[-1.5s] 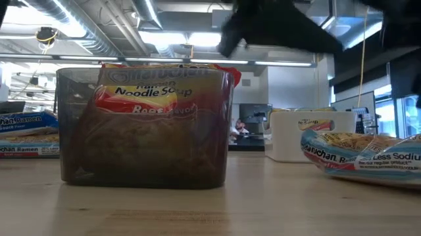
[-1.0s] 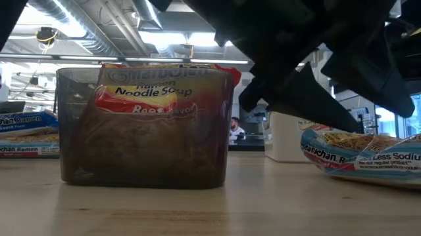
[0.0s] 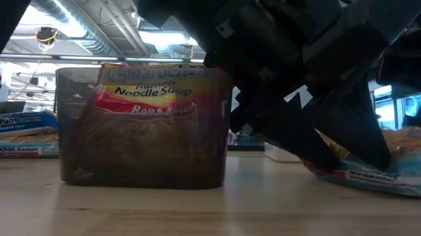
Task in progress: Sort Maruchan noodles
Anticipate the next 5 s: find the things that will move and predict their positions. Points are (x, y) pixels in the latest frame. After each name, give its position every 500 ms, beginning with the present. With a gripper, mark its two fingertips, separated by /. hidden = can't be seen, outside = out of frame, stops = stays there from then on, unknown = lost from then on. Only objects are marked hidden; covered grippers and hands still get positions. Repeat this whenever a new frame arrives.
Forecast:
light blue less-sodium beef ramen packet: (380, 161) (379, 132) (378, 102) (378, 72) (311, 44) (290, 55) (299, 89) (307, 116) (307, 128) (306, 130) (306, 132)
robot's left gripper: (335, 163)/(380, 162) (358, 144)/(411, 137) (359, 134)/(408, 124) (272, 13)/outside (185, 16)/outside (170, 48)/(168, 30) (170, 48)/(168, 29) (169, 47)/(167, 27) (171, 43)/(169, 23) stops
robot's right gripper: (412, 120)/(396, 158) (384, 82)/(368, 124) (389, 103)/(380, 115) (397, 47)/(380, 62) (296, 12)/(293, 20) (281, 44)/(280, 48) (293, 84)/(291, 86) (297, 111)/(295, 112) (303, 126)/(300, 126) (295, 109)/(291, 108) (296, 92)/(291, 92)

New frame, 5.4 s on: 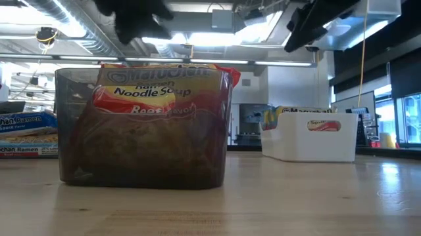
light blue less-sodium beef ramen packet: (24, 146) (24, 146) (24, 145) (24, 145) (22, 147) (17, 151) (13, 156) (13, 159) (15, 162) (20, 157) (43, 135)
dark blue soy sauce ramen packet: (18, 124) (18, 124) (35, 128) (47, 134) (50, 138) (51, 140) stops
translucent gray bin: (143, 128) (143, 128) (143, 128) (143, 128) (143, 128) (143, 128) (143, 128) (148, 128) (154, 128) (158, 129) (161, 130)
red beef ramen packet: (153, 122) (153, 122) (153, 122) (153, 122) (153, 122) (153, 122) (153, 122) (157, 121) (162, 121) (164, 122) (164, 125)
robot's left gripper: (176, 36)/(176, 18) outside/(5, 91) (19, 112)/(36, 118) (51, 113)/(65, 117) (50, 137)/(65, 141) (2, 155)/(4, 150) outside outside outside outside outside
robot's right gripper: (301, 29)/(289, 44) (333, 78)/(318, 87) (329, 82)/(316, 90) (328, 74)/(314, 85) (332, 74)/(316, 85) (332, 74)/(316, 85) (332, 74)/(316, 85) (356, 47)/(327, 68) (358, 36)/(299, 74) (201, 114)/(205, 110) (318, 109)/(295, 113)

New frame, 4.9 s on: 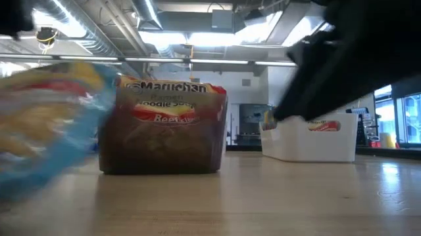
light blue less-sodium beef ramen packet: (32, 130) (89, 156) (111, 166) (111, 167) (113, 169) (126, 175) (141, 179) (151, 180) (175, 180) (192, 178) (162, 106)
robot's left gripper: outside (119, 132)/(107, 65) (182, 17)/outside (124, 61)/(99, 2) (100, 104)/(62, 75) (161, 169)/(126, 176) (110, 41)/outside (9, 185)/outside (65, 189)/(9, 219) (114, 178)/(90, 195) (137, 160)/(130, 167)
robot's right gripper: (289, 113)/(272, 113) (376, 52)/(340, 88) outside/(383, 65) (364, 21)/(351, 75) (277, 76)/(288, 144) (272, 87)/(278, 146) (293, 81)/(294, 152) (275, 99)/(291, 159) (249, 125)/(271, 175) (214, 132)/(240, 187) (186, 19)/(196, 123)

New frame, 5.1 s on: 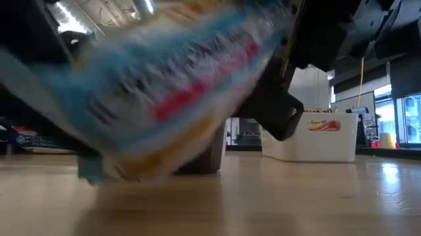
light blue less-sodium beef ramen packet: (155, 88) (171, 116) (234, 43) hidden hidden hidden hidden hidden hidden hidden hidden
robot's left gripper: (138, 150)/(131, 152) (78, 137)/(30, 124) outside outside outside outside outside outside outside outside outside
robot's right gripper: outside/(187, 98) (198, 59)/(198, 97) (284, 7)/(264, 48) outside outside outside outside outside outside outside outside

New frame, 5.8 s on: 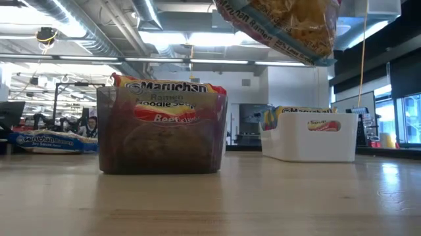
light blue less-sodium beef ramen packet: (280, 8) (298, 5) (314, 12) (316, 63) (315, 104) (316, 90) (323, 103) (328, 123) (327, 127) stops
white plastic bin: (309, 137) (309, 137) (309, 137) (309, 137) (310, 137) (311, 137) (313, 137) (318, 137) stops
robot's right gripper: outside outside outside (316, 58)/(314, 59) (317, 100)/(315, 100) (317, 78)/(315, 79) (324, 91)/(322, 92) (331, 114)/(328, 115) (327, 123)/(324, 124) (343, 78)/(333, 87) outside

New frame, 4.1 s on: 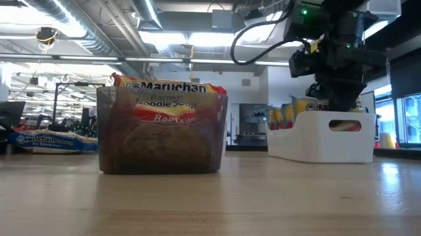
dark blue soy sauce ramen packet: hidden hidden hidden hidden hidden hidden hidden (390, 173) (394, 172) (402, 167) (400, 157)
robot's right gripper: (330, 121)/(325, 122) (357, 60)/(345, 72) outside outside outside outside (414, 108)/(406, 121) (419, 126)/(403, 157) outside/(418, 178) outside outside

